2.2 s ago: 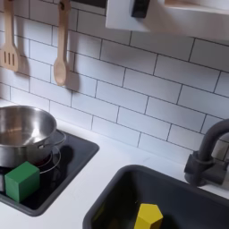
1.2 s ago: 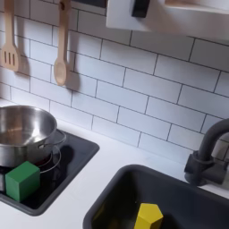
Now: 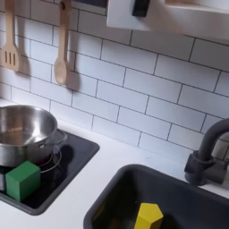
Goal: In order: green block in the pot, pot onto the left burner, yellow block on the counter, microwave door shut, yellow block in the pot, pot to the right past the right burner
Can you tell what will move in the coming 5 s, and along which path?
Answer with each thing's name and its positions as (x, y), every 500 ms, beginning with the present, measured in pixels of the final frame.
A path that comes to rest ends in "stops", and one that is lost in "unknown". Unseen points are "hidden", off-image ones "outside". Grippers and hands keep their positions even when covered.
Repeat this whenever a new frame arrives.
gripper: outside outside outside (4, 19) outside outside outside (14, 133) (21, 143) (24, 156) (23, 155)

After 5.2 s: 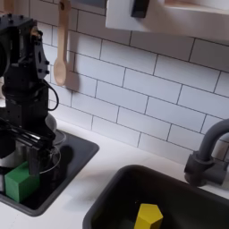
green block: (23, 181) (23, 181) (23, 181) (23, 181) (22, 182) (22, 183) (20, 170) (20, 135) (17, 124) (16, 115) (19, 127)
gripper: (23, 155) (23, 161) (24, 166) (23, 177) (24, 184) (25, 187) (23, 176) (25, 134) (20, 118) (20, 115) (21, 115)

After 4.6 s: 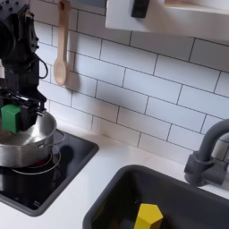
green block: (17, 116) (19, 130) (20, 133) (20, 133) (20, 133) (19, 132) (12, 129) (4, 127) (2, 125) stops
steel pot: (23, 136) (23, 136) (23, 136) (23, 136) (23, 136) (22, 136) (15, 133) (8, 130) (4, 129) stops
gripper: (20, 115) (21, 115) (21, 113) (20, 122) (18, 126) (10, 126) outside outside outside outside outside

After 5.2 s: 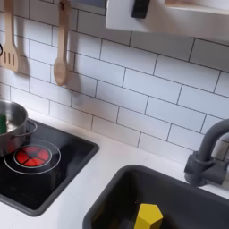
gripper: outside outside outside (7, 140) (33, 160) (58, 178) (78, 196) (82, 202) (82, 202) (99, 204) (103, 199)

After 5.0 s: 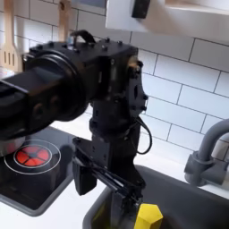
yellow pentagonal block: (148, 220) (148, 220) (148, 220) (148, 220) (148, 220) (148, 220) (148, 220) (148, 219) (148, 216) (141, 204) (130, 188)
gripper: (103, 199) (106, 201) (121, 208) (137, 211) (147, 213) (148, 214) (150, 216) (150, 218) (149, 220) (154, 203) (150, 185)

